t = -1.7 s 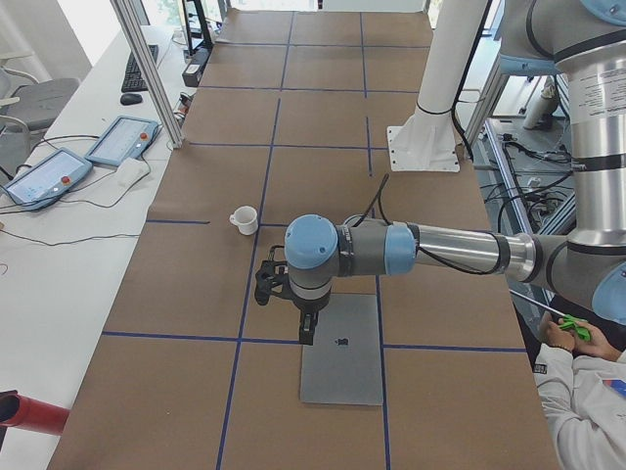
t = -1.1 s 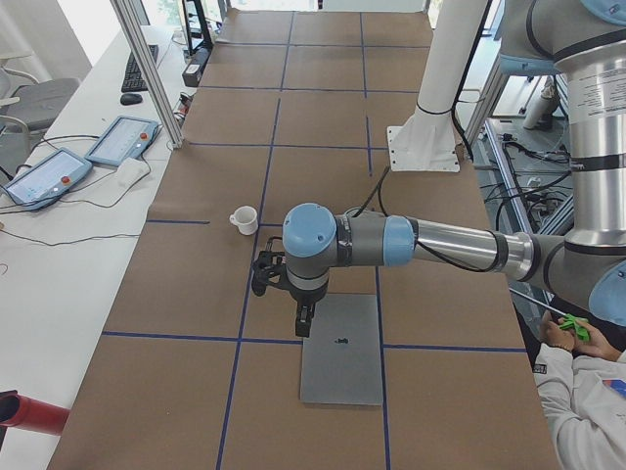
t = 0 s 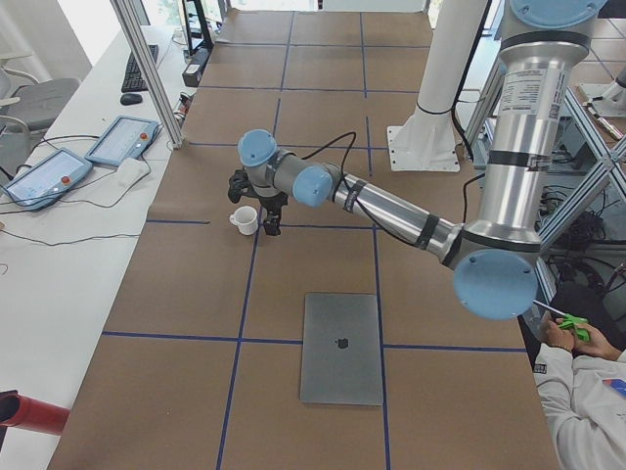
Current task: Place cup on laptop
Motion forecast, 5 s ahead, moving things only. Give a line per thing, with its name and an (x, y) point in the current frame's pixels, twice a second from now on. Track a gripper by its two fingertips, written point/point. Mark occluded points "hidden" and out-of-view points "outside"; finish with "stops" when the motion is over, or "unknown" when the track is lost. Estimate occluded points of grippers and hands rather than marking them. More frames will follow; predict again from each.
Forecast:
white cup: (246, 220) (246, 220) (246, 220) (245, 220) (242, 217) (240, 214) (267, 247) (307, 303) (326, 329) (330, 333) (334, 334)
black robot gripper: (272, 235)/(273, 228) (253, 233)/(254, 226) (234, 230)/(236, 224) (219, 227)/(220, 222) (221, 222)/(223, 217) (224, 217)/(225, 213) (247, 250)/(248, 247) (286, 309)/(287, 304) (305, 337)/(306, 332) (311, 343)/(312, 337) (315, 345)/(316, 338)

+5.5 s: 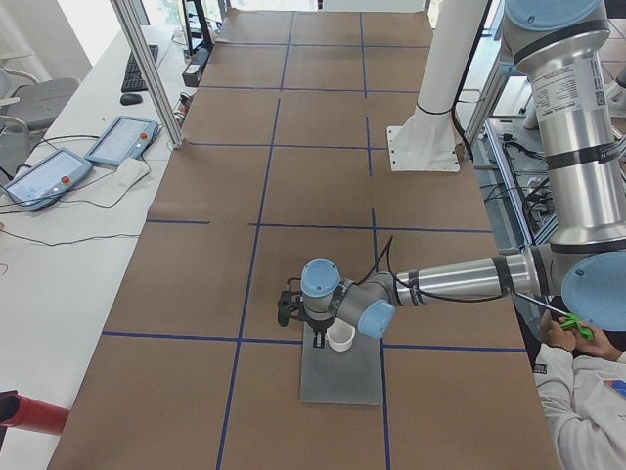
black robot gripper: (319, 348)/(320, 339) (312, 345)/(313, 336) (305, 342)/(306, 333) (294, 362)/(295, 352) (290, 370)/(291, 360) (292, 367)/(293, 357) (294, 363)/(295, 353) stops

